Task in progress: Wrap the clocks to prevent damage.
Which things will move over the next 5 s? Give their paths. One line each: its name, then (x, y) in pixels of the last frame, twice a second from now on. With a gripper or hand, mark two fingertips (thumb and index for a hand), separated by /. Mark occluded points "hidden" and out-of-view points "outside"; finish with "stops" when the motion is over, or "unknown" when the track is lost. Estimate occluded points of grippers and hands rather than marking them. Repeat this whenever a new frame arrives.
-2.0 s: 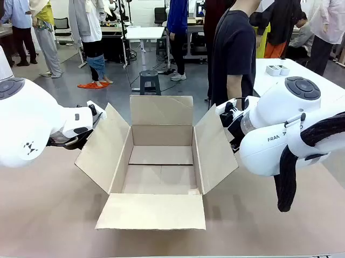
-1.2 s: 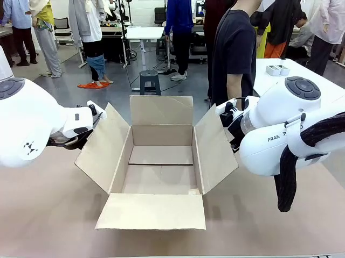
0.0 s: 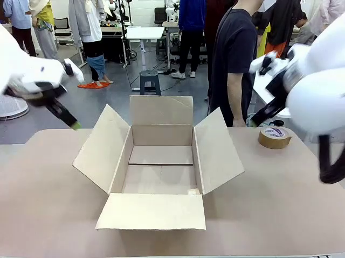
bubble wrap: (272, 82) (272, 82) (272, 82) (272, 82) (272, 82) (272, 82) (274, 83) (279, 87) (286, 86) (294, 83) (302, 79)
small white clock: hidden (273, 70) hidden hidden hidden hidden hidden hidden hidden hidden (294, 87)
hand on the left: (245, 132)/(241, 140) (246, 132)/(242, 140) (258, 112)/(257, 118) (272, 86)/(276, 90) (284, 67)/(291, 70) (284, 65)/(292, 70) (292, 65)/(302, 71) (299, 75)/(311, 83) (305, 79)/(316, 87) (310, 79)/(320, 86) (315, 79)/(324, 84)
hand on the right: outside outside outside outside outside outside (281, 66)/(286, 63) (287, 75)/(294, 73) (294, 75)/(301, 73) (302, 70)/(308, 67) (309, 65)/(315, 61)
robot's left gripper: (76, 126)/(62, 112) (62, 103)/(47, 87) (62, 104)/(48, 89) (58, 78)/(54, 69) (32, 74)/(37, 65) (17, 79)/(23, 71) (19, 80)/(24, 74) (25, 80)/(28, 76) (26, 78)/(26, 78) stops
robot's right gripper: (276, 108)/(255, 122) (288, 84)/(264, 102) (290, 82)/(267, 99) (297, 47)/(282, 56) (306, 64)/(297, 73) (315, 75)/(306, 84) (307, 79)/(304, 83) (305, 83)/(304, 83) (304, 85)/(304, 85) stops

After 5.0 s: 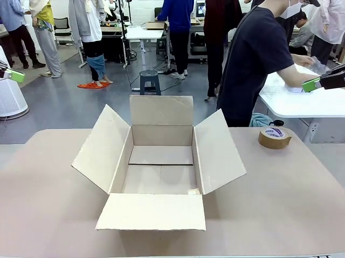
bubble wrap: (302, 79) (297, 86) (291, 89) (288, 89) (288, 89) hidden hidden hidden (294, 84) (297, 81) (295, 80)
hand on the left: (315, 79)/(324, 84) (314, 92)/(321, 96) outside outside (312, 94)/(318, 99) outside outside (301, 75)/(308, 77) (301, 77)/(309, 78) (301, 73)/(309, 75) (299, 73)/(306, 76)
hand on the right: (309, 65)/(315, 61) outside outside (273, 67)/(279, 64) (278, 73)/(284, 71) outside outside outside outside outside outside
robot's left gripper: (25, 79)/(25, 79) (53, 69)/(53, 69) (98, 98)/(98, 98) (99, 102)/(99, 102) (102, 105)/(102, 105) (112, 113)/(112, 113) (109, 131)/(109, 131) (106, 138)/(106, 138) (104, 147)/(103, 147) (109, 158)/(109, 158) (112, 158)/(112, 158)
robot's right gripper: (305, 87)/(305, 87) (265, 80)/(265, 80) (225, 107)/(225, 107) (225, 108)/(224, 108) (222, 112)/(222, 112) (220, 130)/(220, 130) (222, 131)/(222, 131) (222, 146)/(222, 146) (228, 162)/(227, 162) (228, 166)/(228, 166) (228, 165)/(228, 165)

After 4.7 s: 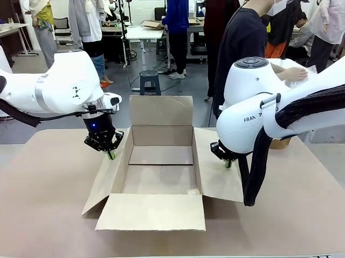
bubble wrap: (298, 78) (293, 81) (289, 83) hidden hidden hidden hidden hidden hidden hidden (213, 91)
hand on the left: (300, 70)/(308, 73) (298, 75)/(305, 78) (295, 80)/(302, 84) outside outside outside outside outside outside outside (203, 79)/(208, 87)

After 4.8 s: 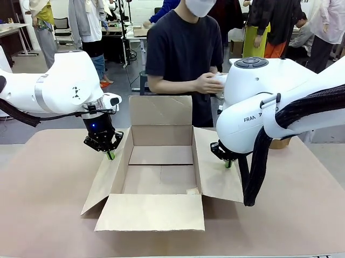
bubble wrap: (224, 84) (196, 100) (168, 115) (164, 160) (163, 164) stops
hand on the left: (214, 75)/(223, 83) (186, 85)/(186, 94) (158, 95)/(149, 105) (154, 137)/(143, 155) (138, 119)/(140, 140) (129, 131)/(127, 138) (126, 131)/(124, 138) (126, 131)/(123, 138) outside outside outside
hand on the right: outside outside (182, 102)/(190, 119) (175, 144)/(185, 160) (183, 117)/(192, 121) (195, 130)/(197, 137) (193, 129)/(196, 137) (196, 129)/(198, 137) (204, 130)/(206, 137) (189, 109)/(188, 117) (171, 112)/(173, 120)
robot's left gripper: (112, 158)/(112, 158) (112, 158)/(112, 158) (112, 158)/(112, 158) (112, 158)/(112, 158) (112, 158)/(112, 158) (112, 158)/(112, 158) (93, 144)/(92, 144) (57, 118)/(57, 117) (57, 121)/(57, 121) (30, 114)/(30, 114) (30, 114)/(30, 114)
robot's right gripper: (228, 165)/(228, 165) (228, 165)/(228, 165) (228, 165)/(228, 165) (228, 165)/(228, 165) (228, 165)/(228, 165) (228, 165)/(228, 165) (236, 153)/(236, 153) (285, 118)/(285, 118) (284, 119)/(284, 119) (296, 120)/(296, 121) (301, 123)/(302, 123)

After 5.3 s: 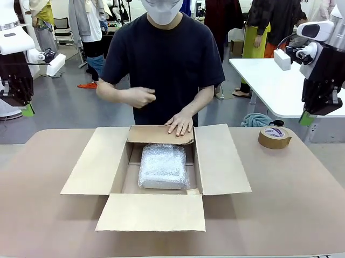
hand on the left: (155, 91)/(156, 98) (105, 187)/(100, 212) (127, 173)/(129, 183) (133, 167)/(131, 177) (141, 131)/(139, 139) outside outside outside outside outside outside
hand on the right: (165, 124)/(169, 133) (165, 124)/(169, 133) (165, 124)/(169, 134) (163, 143)/(179, 158) (163, 151)/(182, 169) (163, 152)/(182, 169) (163, 152)/(182, 169) (163, 152)/(182, 169) (164, 150)/(182, 168) (165, 151)/(183, 167) (166, 153)/(183, 167)
robot's left gripper: (31, 115)/(31, 115) (31, 115)/(31, 115) (31, 115)/(31, 115) (31, 115)/(31, 115) (31, 115)/(31, 115) (31, 115)/(31, 115) (44, 126)/(44, 126) (53, 145)/(53, 145) (54, 147)/(54, 146) (59, 150)/(59, 150) (73, 153)/(73, 153)

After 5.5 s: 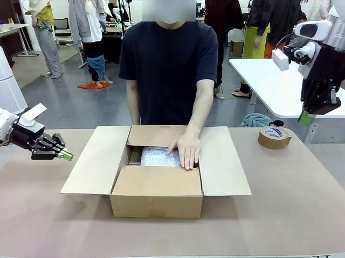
cardboard box: (157, 169) (157, 169) (157, 169) (157, 168) (161, 168) (168, 168) (171, 170) stops
hand on the right: (167, 154)/(183, 167) (167, 154)/(183, 168) (167, 154)/(183, 168) (167, 154)/(183, 168) (167, 155)/(183, 168) (167, 155)/(183, 168) (167, 155)/(182, 168) (178, 123)/(187, 133) (191, 102)/(193, 109) (194, 130)/(196, 138) (195, 130)/(197, 138)
robot's left gripper: (72, 158)/(72, 158) (80, 162)/(80, 162) (86, 159)/(86, 159) (89, 153)/(89, 153) (95, 140)/(95, 140) (118, 131)/(118, 131) (135, 147)/(135, 147) (136, 152)/(136, 152) stops

